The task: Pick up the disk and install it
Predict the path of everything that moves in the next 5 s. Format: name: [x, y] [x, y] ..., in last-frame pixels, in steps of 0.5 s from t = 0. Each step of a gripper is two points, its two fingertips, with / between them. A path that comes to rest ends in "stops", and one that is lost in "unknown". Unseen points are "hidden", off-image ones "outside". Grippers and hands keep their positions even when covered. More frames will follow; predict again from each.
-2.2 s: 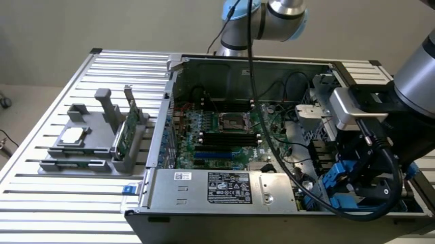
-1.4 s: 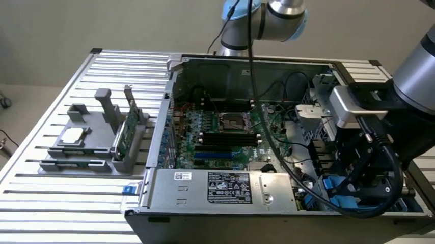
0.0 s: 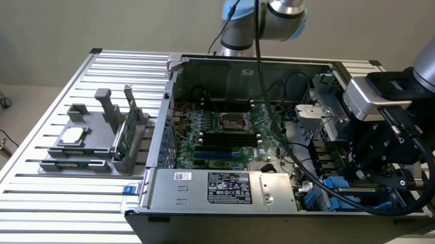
gripper: [347, 177]/[352, 186] [353, 181]/[353, 181] [354, 180]/[354, 181] [358, 181]/[358, 182] [357, 183]/[357, 183] [356, 185]/[356, 186] [356, 185]/[356, 186] [363, 179]/[363, 179] [366, 175]/[366, 175] stops

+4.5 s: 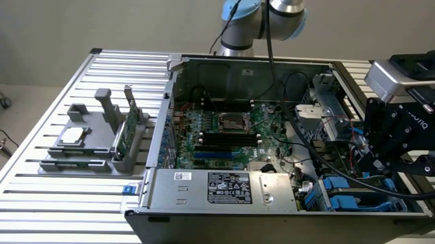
gripper: [366, 174]/[367, 174] [366, 174]/[367, 174] [366, 174]/[367, 174] [366, 174]/[367, 175] [363, 169]/[370, 181] stops

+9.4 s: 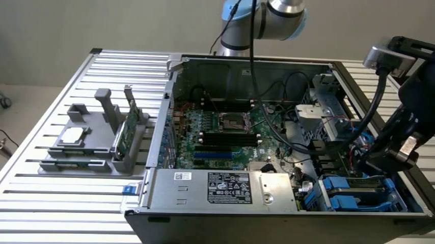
gripper: [368, 168]/[365, 176] [368, 168]/[364, 175] [369, 168]/[363, 174] [369, 168]/[363, 173] [370, 168]/[363, 172] [370, 168]/[362, 172] [371, 168]/[362, 171] [372, 168]/[362, 170] [372, 168]/[362, 170] [373, 168]/[363, 168] [380, 163]/[368, 163]

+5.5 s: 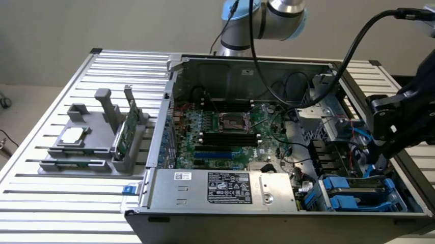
gripper: [385, 159]/[373, 158] [386, 159]/[374, 157] [385, 161]/[372, 158] [384, 163]/[371, 160] [390, 163]/[377, 160] [403, 163]/[390, 160] [403, 165]/[389, 161] [399, 168]/[386, 163] [396, 172]/[383, 166] [393, 175]/[381, 169] [392, 179]/[380, 172]

